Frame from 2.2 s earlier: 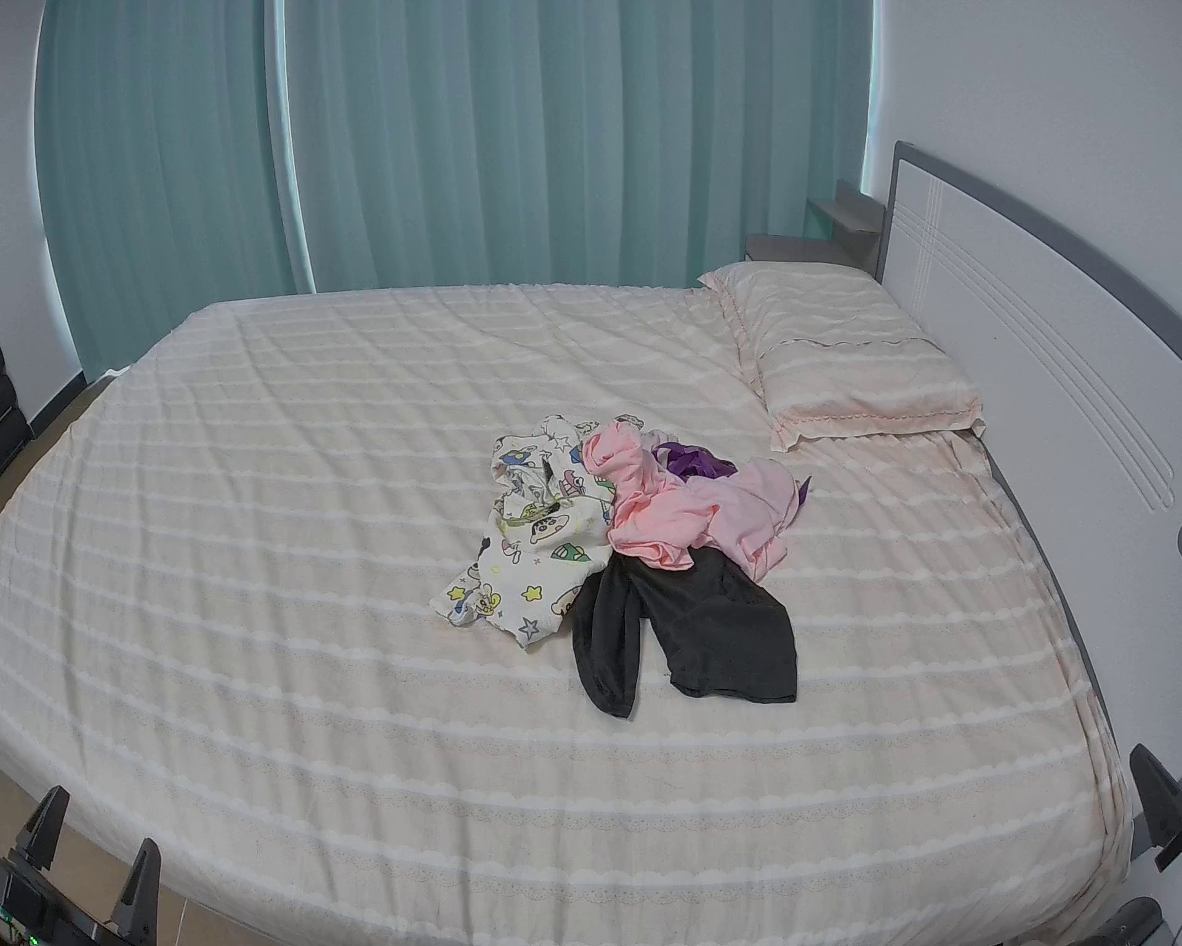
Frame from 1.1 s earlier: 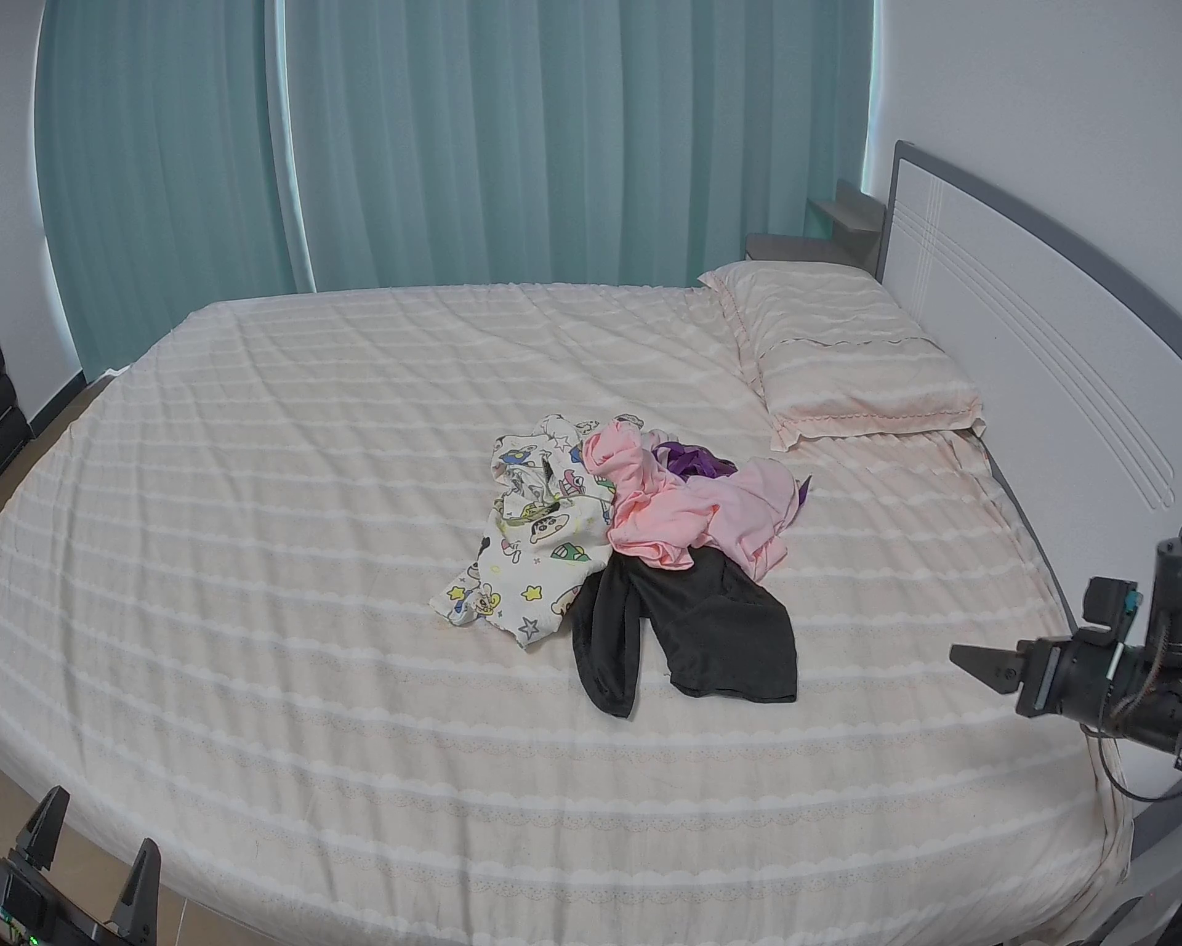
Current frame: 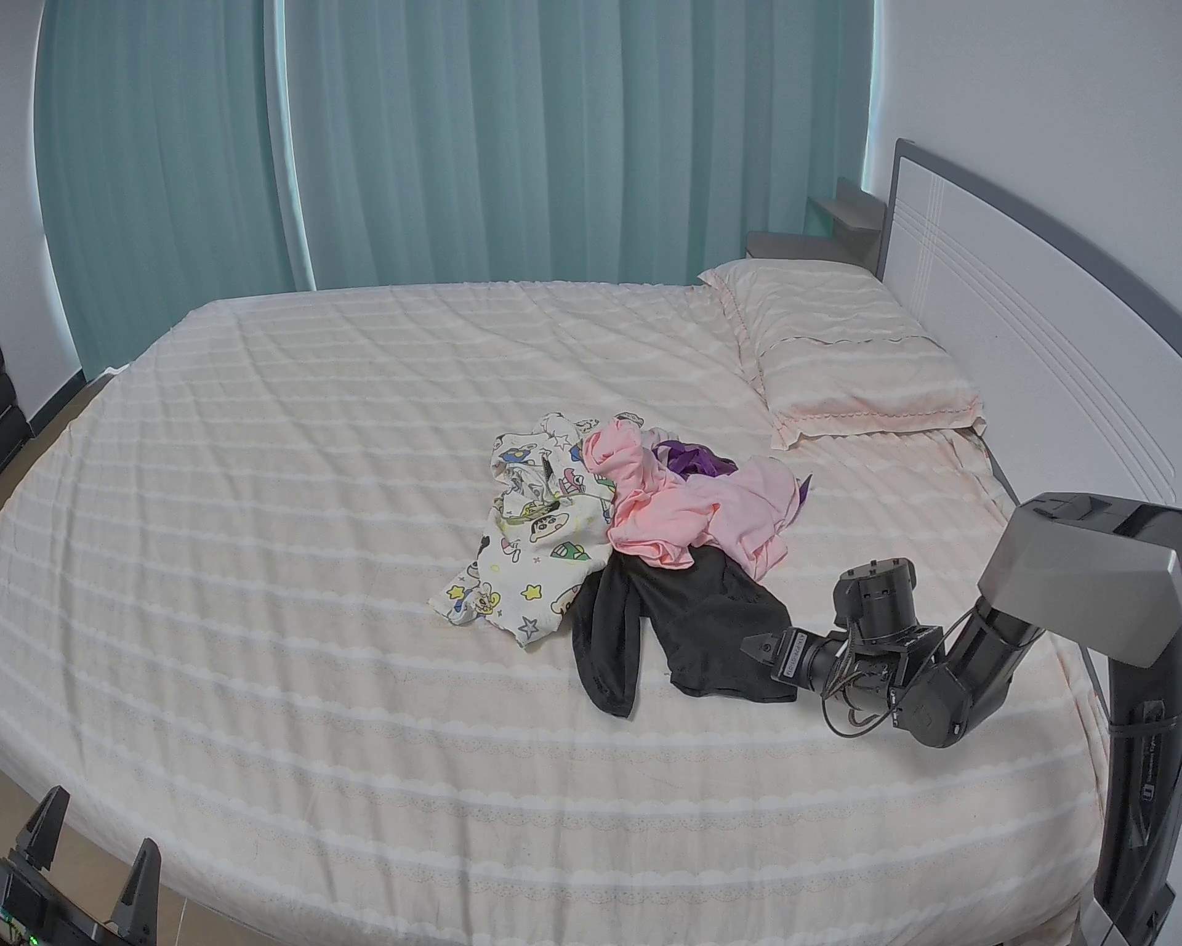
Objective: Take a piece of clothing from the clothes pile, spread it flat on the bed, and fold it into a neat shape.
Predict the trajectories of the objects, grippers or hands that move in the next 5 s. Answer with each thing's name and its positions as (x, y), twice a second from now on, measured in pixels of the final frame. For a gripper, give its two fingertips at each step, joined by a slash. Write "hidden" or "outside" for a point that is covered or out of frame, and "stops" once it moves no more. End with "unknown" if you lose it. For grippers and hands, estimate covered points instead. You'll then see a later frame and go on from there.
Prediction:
robot's left gripper: (63, 790)/(149, 840) (64, 790)/(149, 840) (64, 790)/(149, 840) (64, 790)/(149, 840) (64, 790)/(149, 841) (63, 790)/(149, 840) (63, 790)/(149, 840) (23, 752)/(99, 810) (78, 681)/(145, 744) (287, 730)/(368, 785) (416, 722)/(508, 735)
robot's right gripper: (749, 642)/(816, 665) (714, 643)/(782, 664) (712, 654)/(731, 659) (754, 654)/(758, 656) (751, 645)/(813, 668) (705, 643)/(769, 663) (705, 657)/(723, 662) (728, 650)/(731, 651) (733, 646)/(736, 648) (740, 658)/(743, 661) (744, 663)/(747, 666)

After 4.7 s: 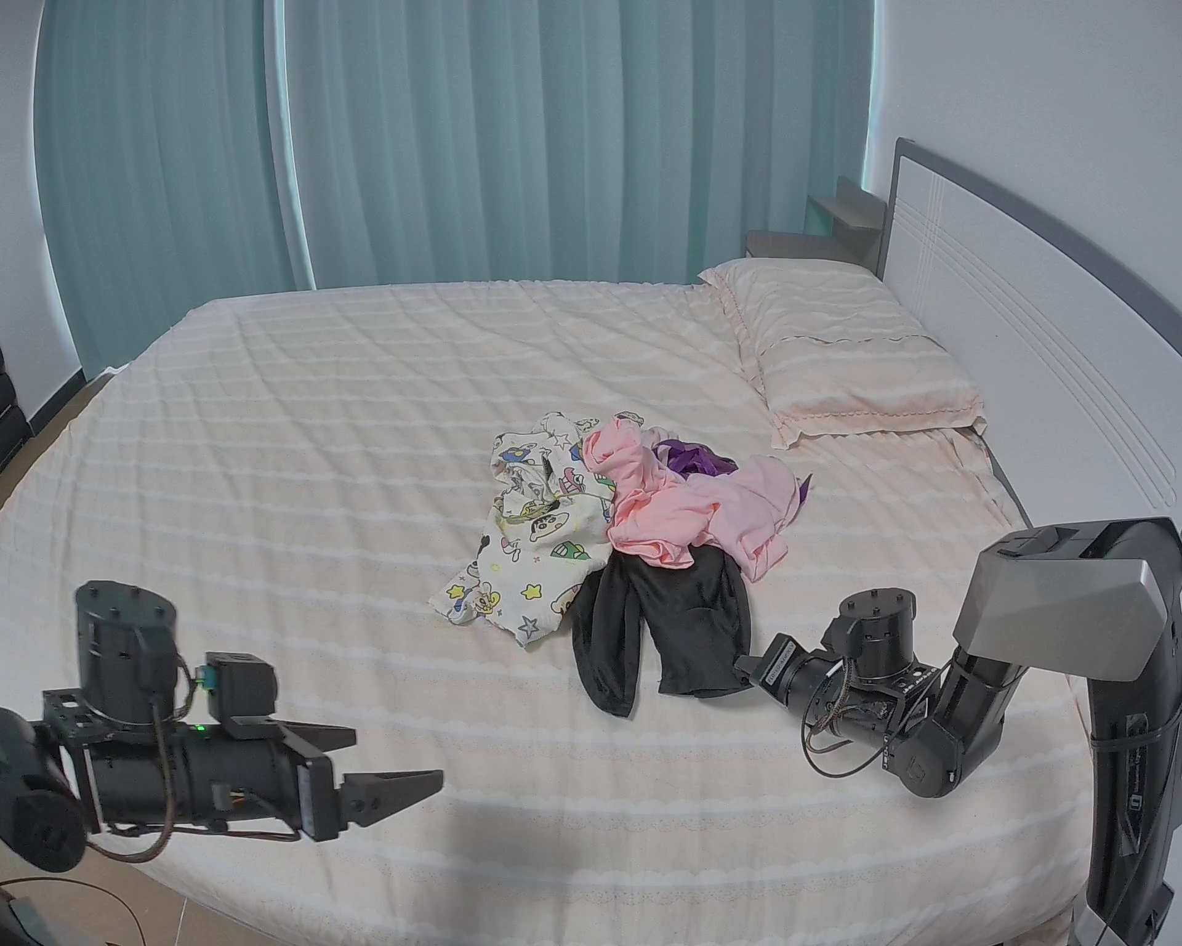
black T-shirt: (665, 615) (665, 615) (665, 615) (665, 615) (665, 615) (663, 612) (654, 604) (641, 580) (628, 597) (617, 636) (619, 677)
robot's left gripper: (350, 735)/(435, 776) (458, 706)/(552, 706) (531, 687)/(619, 679) (564, 672)/(645, 660) (586, 672)/(666, 661) (592, 669)/(597, 669) (558, 647)/(563, 646) (501, 523)/(507, 520) (391, 392)/(397, 388) (333, 471)/(339, 468) (369, 599)/(374, 596)
robot's right gripper: (742, 660)/(745, 662) (745, 666)/(748, 669) (744, 667)/(747, 670) (745, 665)/(748, 668) (746, 663)/(749, 666) (746, 657)/(749, 659) (735, 650)/(738, 652) (774, 542)/(776, 544) (879, 322)/(880, 325) (888, 377)/(888, 380) (832, 518)/(833, 521)

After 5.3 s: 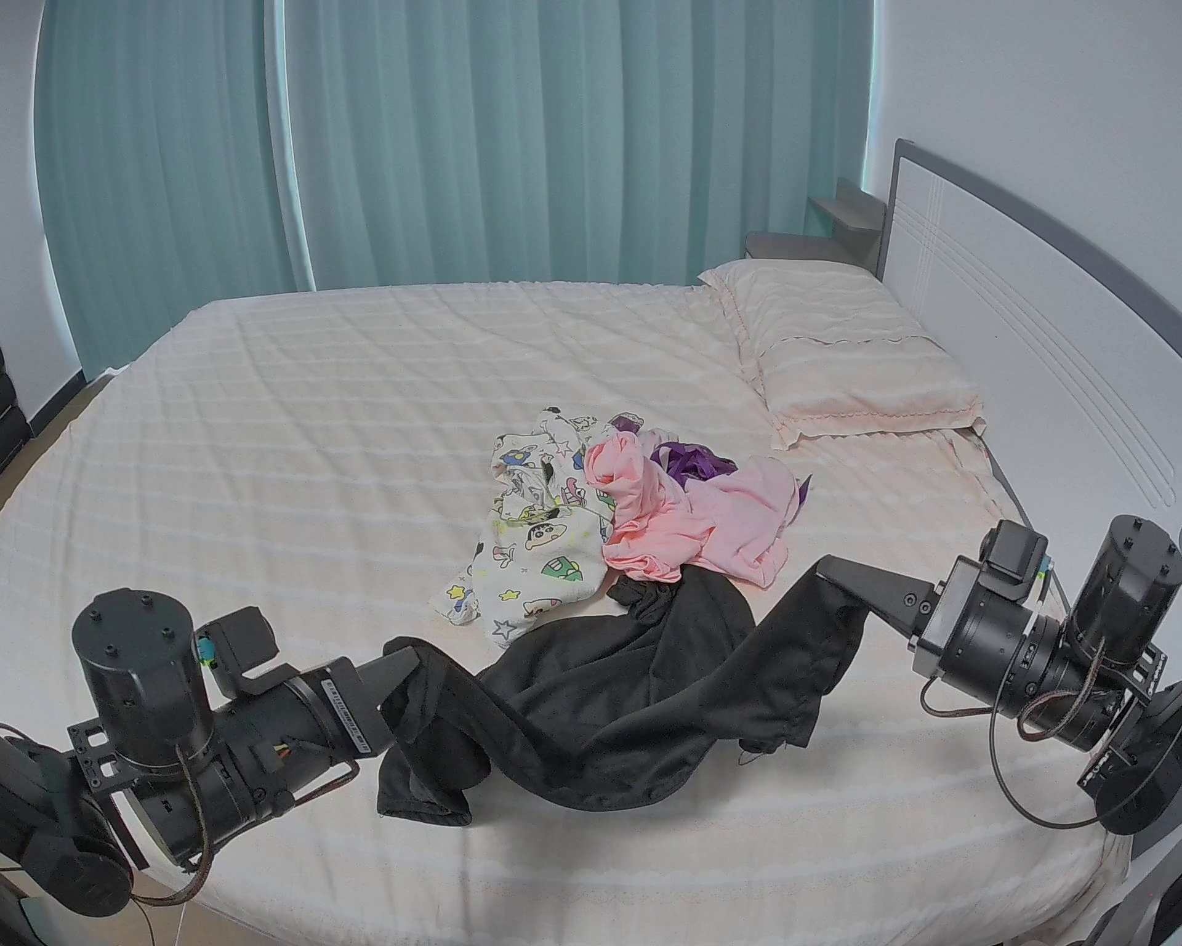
black T-shirt: (621, 702) (625, 680) (629, 664) (633, 657) (635, 650) (642, 648) (649, 655) (651, 666) (653, 675) stops
robot's left gripper: (405, 658)/(410, 656) (411, 676)/(416, 674) (407, 675)/(412, 673) (388, 659)/(393, 657) (379, 651)/(384, 649) (366, 639)/(370, 636) (363, 636)/(368, 634) (358, 632)/(363, 630) (352, 625)/(357, 622) stops
robot's right gripper: (826, 562)/(827, 565) (822, 565)/(824, 568) (831, 560)/(833, 563) (830, 561)/(832, 564) (836, 552)/(838, 555) (831, 551)/(833, 554) (828, 545)/(829, 547) (831, 541)/(832, 544) stops

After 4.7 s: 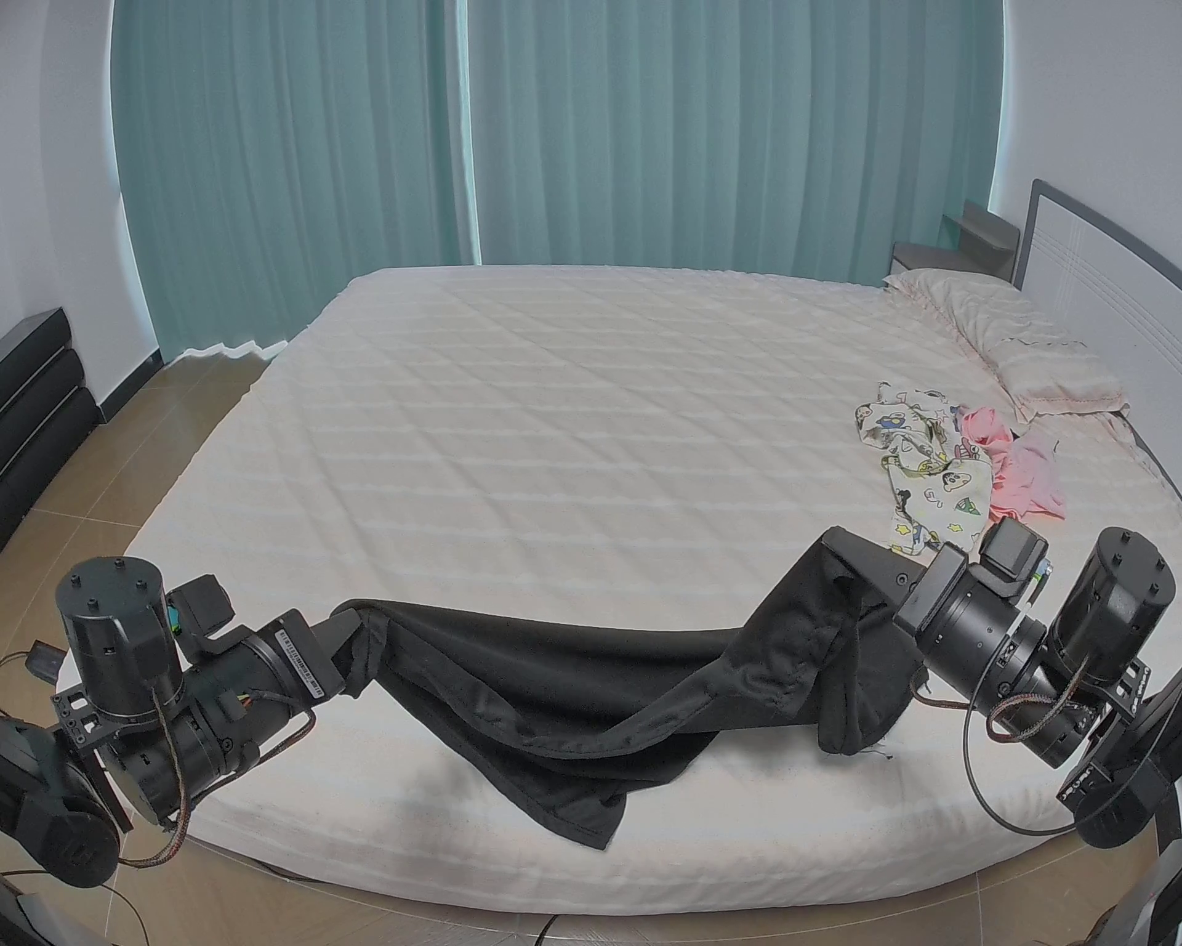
black T-shirt: (656, 684) (658, 672) (660, 660) (668, 638) (703, 577) (717, 567) (719, 598) (713, 630) (702, 670) (696, 715) (690, 736)
robot's left gripper: (349, 620)/(354, 618) (354, 624)/(359, 621) (348, 600)/(353, 597) (288, 530)/(292, 527) (250, 408)/(253, 402) (373, 496)/(378, 491) (411, 492)/(416, 488) (422, 484)/(427, 480) (445, 511)/(449, 508) (449, 552)/(481, 530) (399, 574)/(463, 530)
robot's right gripper: (834, 533)/(836, 536) (832, 537)/(834, 540) (877, 484)/(878, 487) (1040, 282)/(1037, 287) outside (937, 184)/(939, 189) (912, 231)/(914, 236) (901, 227)/(903, 232) (867, 300)/(869, 304) (828, 366)/(854, 407) (834, 473)/(881, 522)

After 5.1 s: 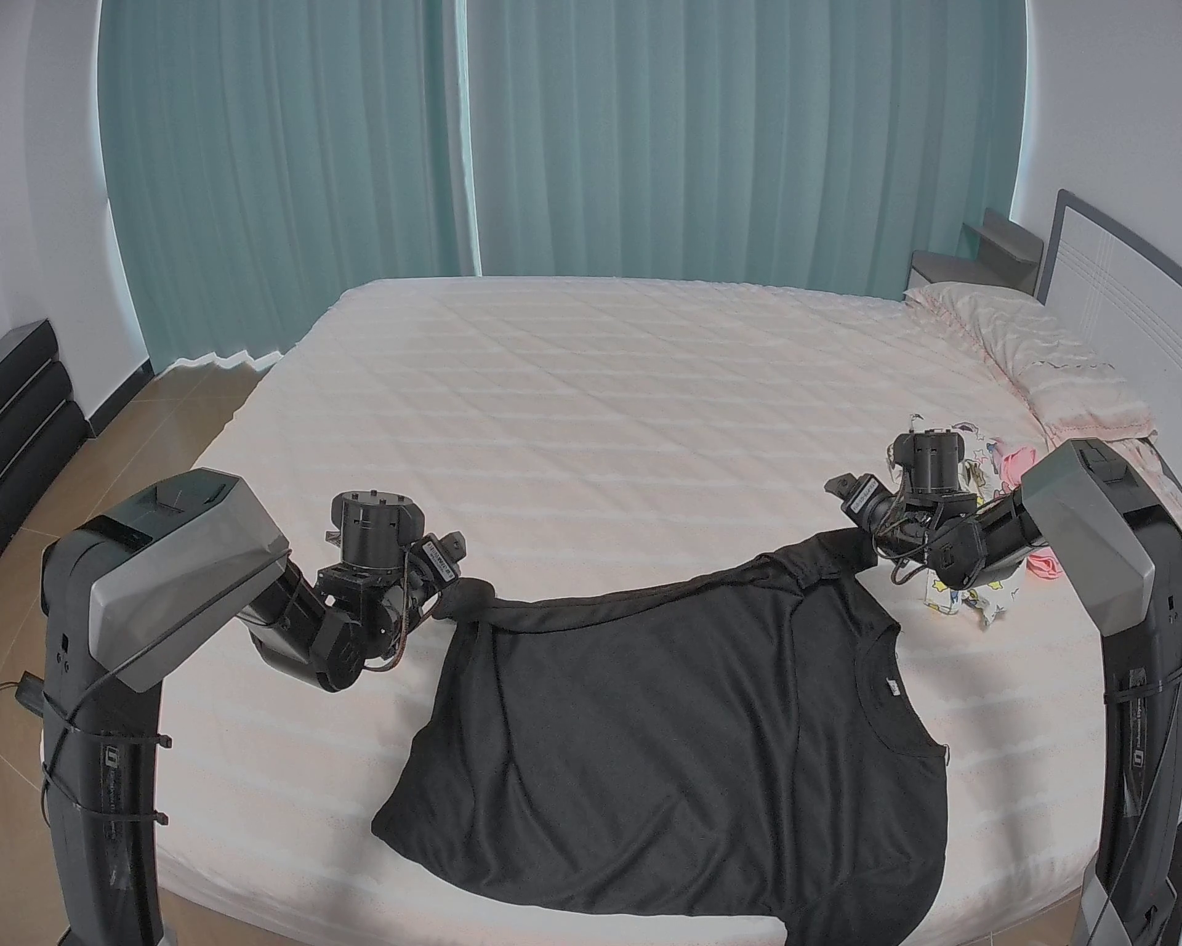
black T-shirt: (689, 739) (689, 739) (689, 737) (689, 732) (689, 725) (688, 709) (687, 692) (677, 694) (667, 705) stops
robot's left gripper: (393, 584)/(457, 540) (395, 628)/(460, 571) (389, 712)/(453, 656) (380, 782)/(452, 743) (371, 809)/(443, 774) (381, 778)/(451, 739) (395, 766)/(437, 742) (383, 790)/(387, 789) (356, 829)/(361, 829) (332, 829)/(383, 821) (335, 777)/(414, 751)
robot's right gripper: (835, 487)/(882, 535) (841, 498)/(881, 556) (851, 579)/(896, 638) (877, 640)/(922, 690) (890, 675)/(936, 722) (892, 671)/(938, 719) (890, 671)/(936, 719) stops

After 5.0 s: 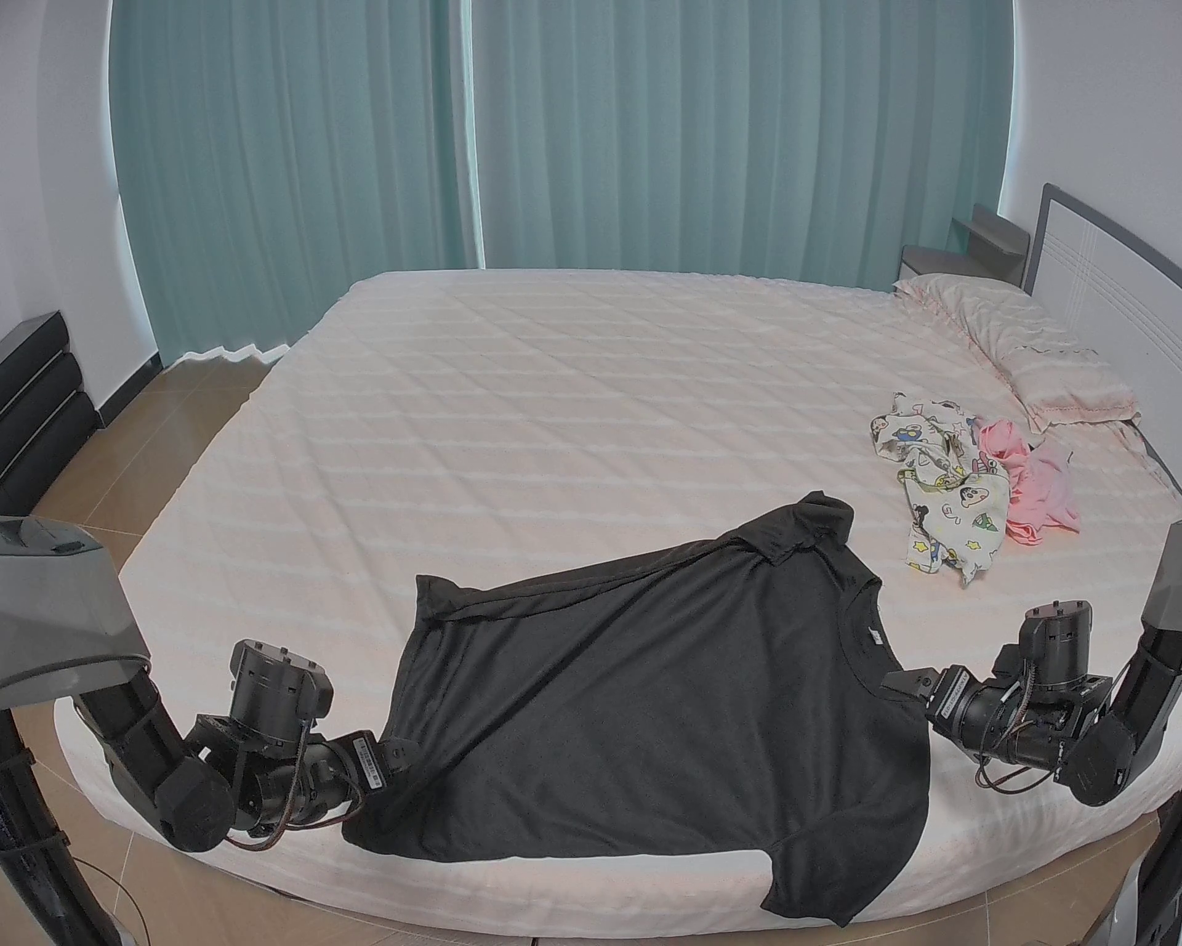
black T-shirt: (665, 708) (665, 746) (665, 767) (643, 771) (641, 772) (641, 772) (635, 763) (631, 754) stops
robot's left gripper: (335, 777)/(414, 751) (334, 766)/(411, 737) (341, 766)/(416, 731) (347, 758)/(419, 720) (385, 710)/(453, 665) (403, 681)/(457, 642) (401, 611)/(404, 608) (401, 565)/(404, 562) (365, 581)/(420, 535) (340, 638)/(397, 589) (332, 699)/(387, 642)
robot's right gripper: (887, 679)/(936, 723) (886, 680)/(934, 723) (881, 683)/(930, 726) (881, 682)/(931, 725) (887, 679)/(936, 723) (888, 679)/(936, 723) (887, 679)/(936, 723) (887, 679)/(935, 723) (886, 680)/(935, 724) (868, 647)/(914, 696) (780, 553)/(829, 608)

